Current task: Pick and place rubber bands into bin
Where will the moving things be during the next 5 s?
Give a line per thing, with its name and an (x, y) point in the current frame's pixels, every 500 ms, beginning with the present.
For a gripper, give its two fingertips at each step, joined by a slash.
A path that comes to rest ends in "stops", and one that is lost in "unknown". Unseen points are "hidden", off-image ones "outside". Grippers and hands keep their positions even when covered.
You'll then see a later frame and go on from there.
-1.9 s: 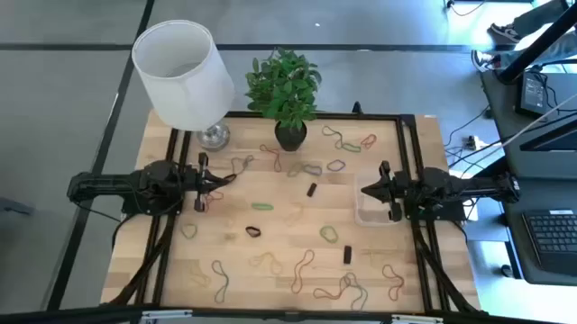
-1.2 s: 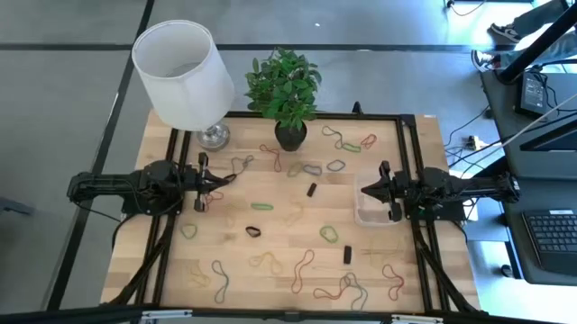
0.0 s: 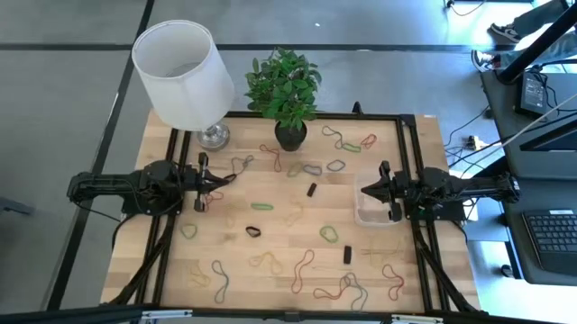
robot's left gripper: (230, 183)/(230, 184) (230, 183)/(230, 184) (230, 183)/(230, 184) (229, 182)/(229, 183) (229, 180)/(229, 180) (236, 184)/(236, 186) (228, 177)/(231, 186) (233, 184)/(233, 185) (269, 179)/(270, 179) (305, 183)/(305, 183) (334, 184)/(334, 184)

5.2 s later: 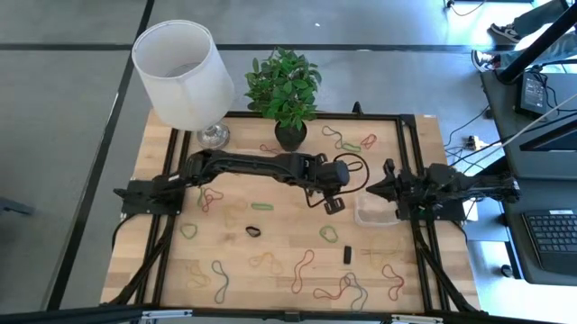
robot's left gripper: (338, 186)/(338, 187) (347, 177)/(347, 177) (328, 180)/(328, 180) (301, 186)/(301, 186) (289, 185)/(289, 186) (289, 185)/(289, 185) (291, 182)/(291, 182) (291, 182)/(291, 182) (291, 182)/(291, 182) (291, 178)/(291, 186) (277, 170)/(279, 178)
robot's right gripper: (368, 190)/(368, 189) (369, 183)/(369, 183) (347, 182)/(347, 182) (322, 185)/(322, 184) (293, 187)/(293, 181) (291, 189)/(292, 177) (291, 187)/(292, 178) (290, 185)/(291, 178) (291, 182)/(291, 181) (291, 181)/(291, 181) (309, 175)/(309, 174)

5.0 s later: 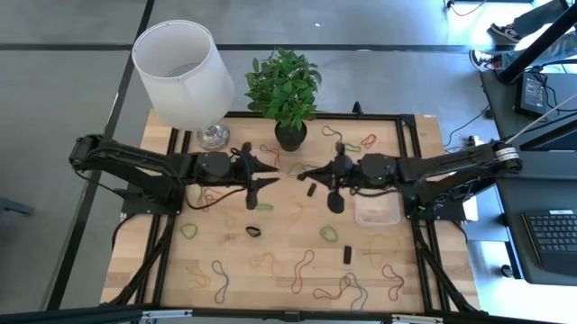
black rubber band: (301, 177) hidden hidden hidden hidden hidden (364, 206) stops
robot's left gripper: (277, 170)/(279, 178) (258, 162)/(259, 170) (255, 164)/(257, 171) (255, 164)/(257, 171) (255, 163)/(257, 171) (255, 164)/(257, 171) (256, 164)/(257, 172) (262, 175)/(263, 180) (277, 189)/(278, 193) (251, 190)/(254, 196) (225, 207)/(233, 214)
robot's right gripper: (309, 175)/(309, 174) (364, 170)/(364, 170) (370, 197)/(370, 197) (367, 203)/(368, 203) (367, 203)/(374, 201) (374, 199)/(382, 196) (333, 174)/(335, 172) (322, 185)/(322, 185) (342, 190)/(342, 189) (349, 198)/(349, 198) (350, 203)/(350, 203)

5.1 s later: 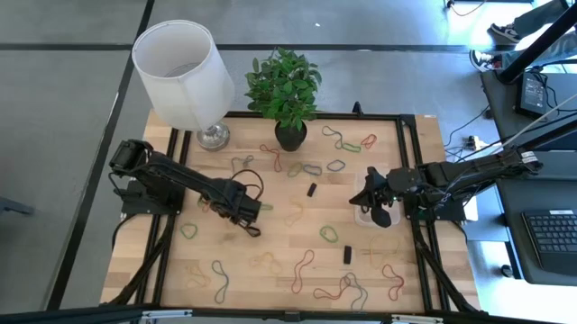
yellow rubber band: (235, 213) (235, 213) hidden hidden hidden hidden hidden hidden (296, 188) hidden hidden
robot's left gripper: (225, 210)/(233, 215) (224, 215)/(233, 216) (222, 220)/(226, 220) (235, 212)/(235, 212) (274, 192)/(274, 192) (287, 192)/(287, 192) (287, 195)/(287, 195) (287, 194)/(287, 194) (286, 187)/(288, 190) (279, 156)/(281, 160) (260, 168)/(261, 168)
robot's right gripper: (350, 203)/(350, 203) (350, 203)/(350, 203) (350, 203)/(350, 203) (349, 203)/(349, 202) (337, 199)/(337, 197) (309, 200)/(309, 186) (284, 202)/(283, 189) (282, 194)/(282, 193) (286, 195)/(286, 194) (330, 177)/(330, 177) (374, 185)/(374, 185)

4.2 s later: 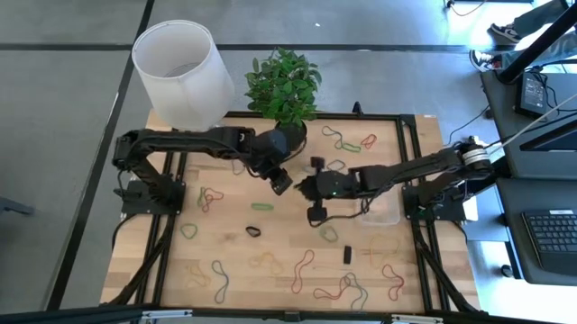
yellow rubber band: (296, 188) hidden hidden hidden hidden (368, 201) stops
robot's left gripper: (286, 180)/(289, 183) (272, 158)/(272, 158) (256, 171)/(256, 171) (251, 174)/(251, 174) (252, 179)/(252, 179) (263, 209)/(263, 209) (254, 228)/(255, 229) (230, 244)/(235, 251) (217, 258)/(223, 263) (211, 264)/(217, 269) (214, 264)/(214, 264)
robot's right gripper: (296, 186)/(296, 186) (359, 175)/(359, 175) (373, 194)/(374, 194) (371, 199)/(376, 197) (368, 193)/(372, 191) stops

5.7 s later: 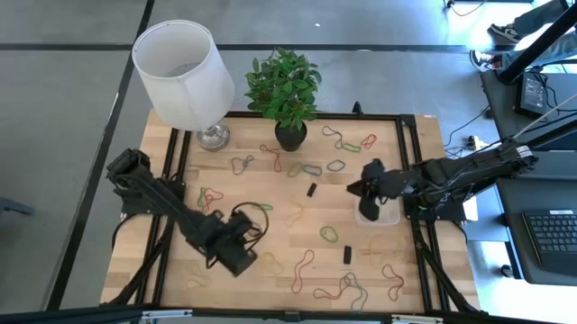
gray-blue rubber band: hidden hidden (297, 192) (304, 193) hidden (301, 195) (332, 184) (349, 191) (367, 199) (381, 206) (380, 208)
robot's left gripper: (243, 237)/(243, 237) (271, 203)/(271, 203) (295, 188)/(295, 188) (305, 184)/(305, 184) (305, 186)/(305, 187) (301, 183)/(304, 190) (277, 180)/(280, 186) (265, 198)/(265, 199) (250, 197)/(250, 197) (243, 191)/(243, 191) (241, 187)/(241, 188)
robot's right gripper: (345, 192)/(346, 189) (319, 207)/(321, 197) (303, 213)/(304, 196) (295, 209)/(295, 196) (295, 200)/(295, 199) (301, 199)/(301, 199) (333, 179)/(333, 178) (367, 179)/(367, 179) (378, 198)/(378, 198) stops

